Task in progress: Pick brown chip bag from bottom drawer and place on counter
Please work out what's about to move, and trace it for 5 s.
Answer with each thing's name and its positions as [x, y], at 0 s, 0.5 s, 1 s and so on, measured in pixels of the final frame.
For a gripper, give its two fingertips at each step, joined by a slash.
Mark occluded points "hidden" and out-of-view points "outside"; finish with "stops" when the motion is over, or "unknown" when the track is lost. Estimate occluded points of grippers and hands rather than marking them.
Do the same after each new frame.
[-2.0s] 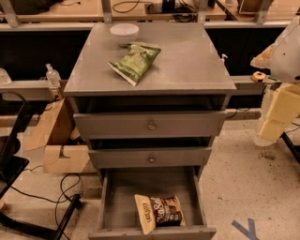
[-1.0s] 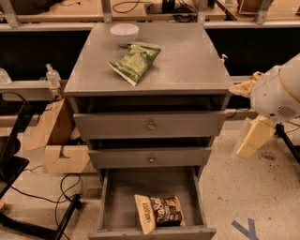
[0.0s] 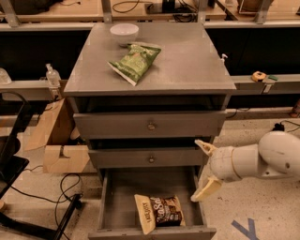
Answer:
robot gripper: [195, 141]/[193, 200] [195, 139]/[190, 196] [190, 147]/[183, 199] [182, 160]/[173, 205] [174, 169]/[166, 212] [168, 177]/[161, 217] [161, 184]/[156, 223] [161, 191]/[157, 226] [160, 198]/[158, 222] [160, 203]/[158, 217] [157, 202]/[155, 214]

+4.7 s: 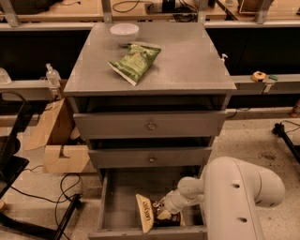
brown chip bag: [159, 213] [155, 209] [154, 204] [155, 198] [156, 192] [155, 184] [155, 176] [155, 153] [155, 112] [154, 82] [154, 75]
robot gripper: [159, 204]/[158, 217] [155, 200]/[153, 213] [153, 195]/[151, 207] [152, 190]/[150, 201] [151, 185]/[150, 195] [151, 179]/[149, 188] [151, 169]/[149, 179] [151, 147]/[149, 157] [151, 105]/[149, 117] [150, 75]/[148, 87] [151, 67]/[148, 79]

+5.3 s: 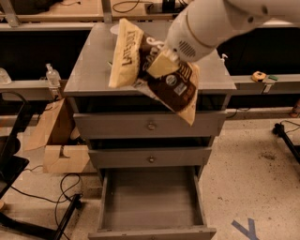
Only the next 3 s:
brown chip bag: [155, 70] [169, 63] [184, 58] [185, 43] [187, 27] [187, 18] [185, 19]
robot gripper: [152, 62]/[150, 74] [165, 54]/[163, 65] [180, 48]/[177, 59] [181, 33]/[178, 43] [182, 18]/[180, 27] [183, 8]/[180, 17] [181, 9]/[179, 17]

